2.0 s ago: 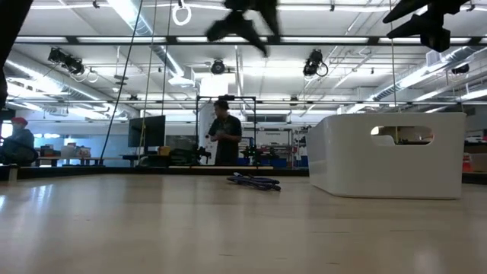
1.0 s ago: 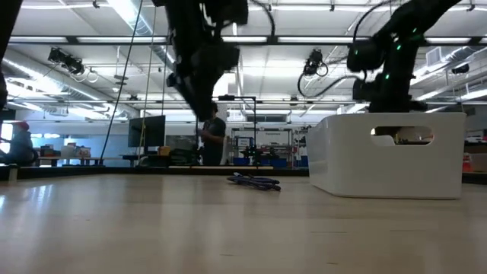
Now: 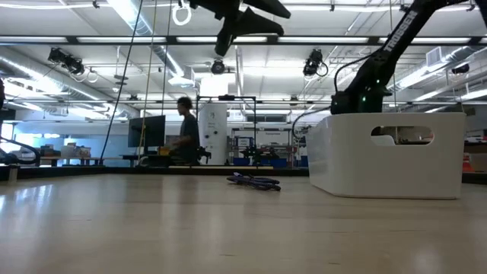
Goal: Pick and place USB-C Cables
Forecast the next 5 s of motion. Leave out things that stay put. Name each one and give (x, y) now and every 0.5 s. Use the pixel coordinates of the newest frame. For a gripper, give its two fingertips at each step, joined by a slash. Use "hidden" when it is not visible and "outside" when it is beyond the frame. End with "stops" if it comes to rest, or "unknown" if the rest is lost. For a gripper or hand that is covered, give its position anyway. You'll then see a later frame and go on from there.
robot's left gripper: (284, 29)/(290, 16) (278, 38)/(284, 25) (251, 59)/(257, 52) (237, 74)/(241, 69) (236, 51)/(237, 45) (234, 48)/(236, 40) (233, 38)/(234, 28) (226, 34)/(225, 24) (225, 36)/(225, 25) (224, 42)/(226, 32) (225, 43)/(226, 34)
robot's right gripper: (362, 172)/(366, 171) (366, 174)/(367, 174) (341, 112)/(342, 112) (339, 58)/(341, 60) (358, 131)/(361, 133) (359, 152)/(368, 155) (343, 68)/(360, 83) outside outside outside outside

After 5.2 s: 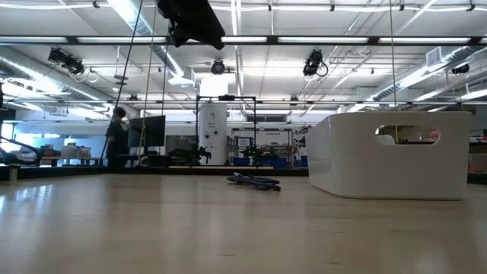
purple coiled USB-C cable: (254, 182) (254, 182) (254, 182) (254, 182) (254, 182) (254, 182) (253, 183) (233, 154) (244, 85) (306, 56) (335, 83)
red coiled USB-C cable: hidden (371, 29) (379, 97) (397, 137) hidden hidden hidden hidden hidden hidden hidden
robot's left gripper: (222, 45)/(224, 37) (221, 47)/(220, 40) (216, 52)/(215, 45) (220, 47)/(220, 40) (239, 48)/(239, 39) (261, 131)/(253, 130) (261, 185)/(248, 191) (238, 187)/(238, 186) (266, 77)/(267, 74) (307, 56)/(308, 54) (344, 94)/(346, 91)
robot's right gripper: outside outside/(371, 3) (375, 126)/(378, 126) (382, 145)/(392, 145) (375, 74)/(390, 81) (392, 15)/(400, 30) (388, 19)/(397, 33) outside/(401, 14) (405, 27)/(413, 39) (398, 41)/(405, 46) (397, 42)/(404, 47)

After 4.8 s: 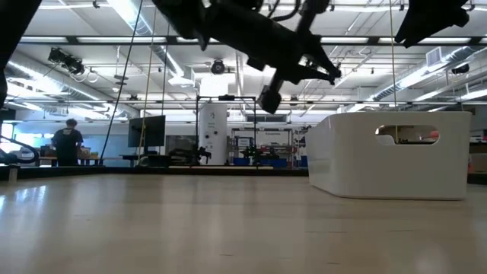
purple coiled USB-C cable: (330, 72) (342, 98) hidden hidden hidden hidden hidden hidden hidden hidden hidden
robot's left gripper: (336, 76)/(337, 74) (342, 108)/(345, 105) (338, 136)/(350, 123) (337, 54)/(354, 29) outside (250, 12)/(253, 9) (249, 13)/(252, 10) (254, 5)/(257, 0) (246, 6)/(246, 6) (249, 39)/(249, 39) (197, 34)/(197, 34)
robot's right gripper: (397, 42)/(404, 47) (396, 42)/(403, 46) (397, 42)/(404, 47) (416, 45)/(420, 52) outside/(423, 7) outside (407, 21)/(407, 21) (387, 60)/(387, 60) (384, 68)/(382, 70) stops

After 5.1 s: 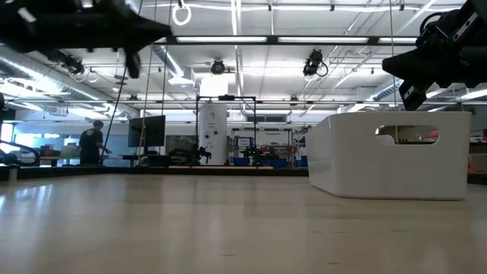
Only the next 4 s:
robot's left gripper: (176, 28)/(176, 28) (130, 28)/(130, 28) (125, 56)/(125, 55) (124, 74)/(122, 70) (121, 66)/(117, 61) (121, 67)/(117, 62) (122, 56)/(118, 52) (122, 61)/(119, 57) (122, 60)/(119, 57)

